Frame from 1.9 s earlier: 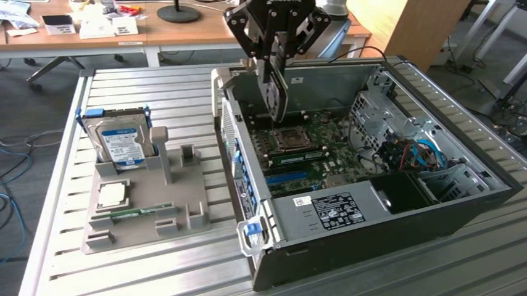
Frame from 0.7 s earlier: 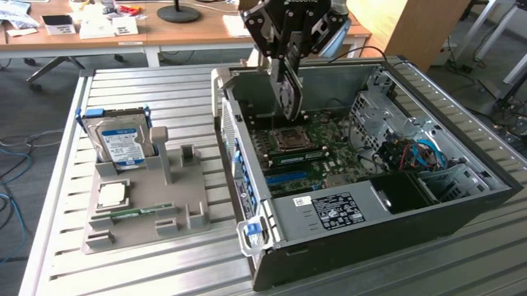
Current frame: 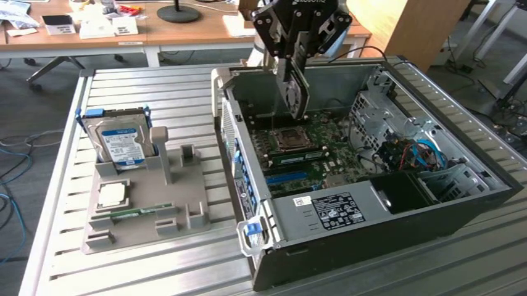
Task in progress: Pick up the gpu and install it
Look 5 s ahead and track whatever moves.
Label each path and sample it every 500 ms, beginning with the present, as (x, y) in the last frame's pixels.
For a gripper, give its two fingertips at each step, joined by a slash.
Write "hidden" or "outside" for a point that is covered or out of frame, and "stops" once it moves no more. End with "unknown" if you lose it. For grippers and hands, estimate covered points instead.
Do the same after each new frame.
graphics card with fan: (291, 80) (296, 79) (301, 79) (305, 79) (309, 79) (313, 78) (317, 78) (322, 78) (326, 77) (330, 76) (335, 76)
gripper: (295, 78)/(284, 79) (299, 77)/(289, 78) (303, 77)/(293, 78) (308, 77)/(297, 78) (312, 76)/(301, 77) (316, 76)/(305, 77) (320, 76)/(310, 76) (324, 75)/(314, 76) (329, 75)/(319, 76) (333, 74)/(323, 75) (339, 74)/(329, 75)

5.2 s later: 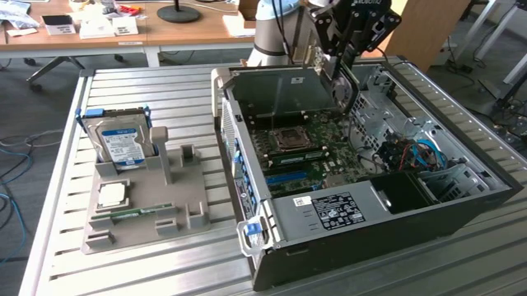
graphics card with fan: (337, 76) (341, 75) (346, 75) (349, 74) (353, 74) (357, 73) (360, 73) (364, 72) (368, 72) (372, 72) (376, 71)
gripper: (341, 74)/(332, 75) (347, 73)/(338, 74) (352, 73)/(342, 74) (356, 72)/(346, 73) (359, 72)/(350, 73) (363, 72)/(354, 73) (367, 72)/(358, 72) (371, 71)/(362, 72) (376, 71)/(367, 71) (380, 70)/(371, 71) (385, 70)/(376, 71)

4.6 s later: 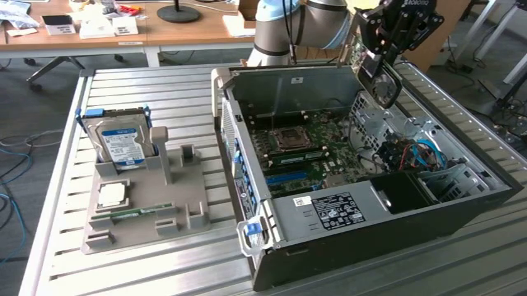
graphics card with fan: (373, 72) (377, 71) (380, 71) (383, 71) (384, 70) (385, 70) (386, 70) stops
gripper: (381, 70)/(372, 71) (385, 70)/(376, 71) (389, 70)/(380, 70) (392, 69)/(384, 70) (395, 69)/(386, 70) (395, 69)/(386, 70) (396, 69)/(387, 70) (397, 69)/(388, 70) stops

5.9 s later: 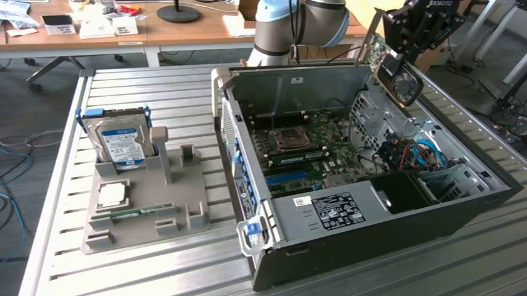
graphics card with fan: (392, 69) (393, 69) (395, 69) (396, 69) (397, 69) (398, 69) (400, 69) (401, 68) (402, 68) (404, 68) (408, 67)
gripper: (403, 69)/(394, 69) (404, 68)/(395, 69) (405, 68)/(397, 69) (407, 68)/(398, 69) (408, 68)/(400, 69) (409, 68)/(401, 69) (410, 68)/(402, 68) (412, 68)/(404, 68) (413, 68)/(405, 68) (415, 67)/(407, 68) (418, 67)/(410, 68)

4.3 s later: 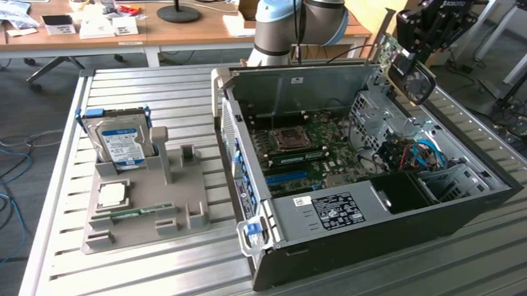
graphics card with fan: (403, 68) (406, 68) (410, 67) (413, 67) (416, 67) (418, 67) (420, 67) (422, 67) (424, 67) (427, 67) (429, 67)
gripper: (414, 67)/(406, 68) (417, 67)/(409, 68) (420, 67)/(412, 68) (424, 67)/(416, 67) (427, 66)/(419, 67) (430, 66)/(422, 67) (432, 66)/(424, 67) (434, 66)/(427, 66) (436, 66)/(429, 66) (439, 65)/(431, 66) (442, 65)/(434, 66)

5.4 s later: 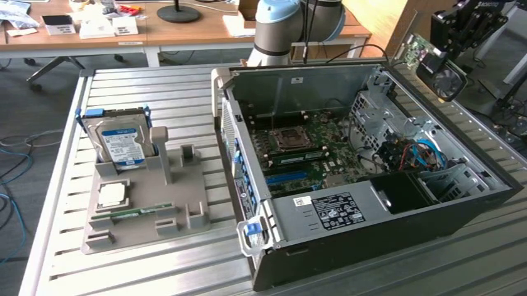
graphics card with fan: (431, 67) (430, 67) (426, 67) (417, 67) (408, 67) stops
gripper: (443, 65)/(436, 66) (443, 65)/(436, 66) (438, 65)/(431, 66) (426, 66)/(418, 67) (418, 67)/(410, 68) stops

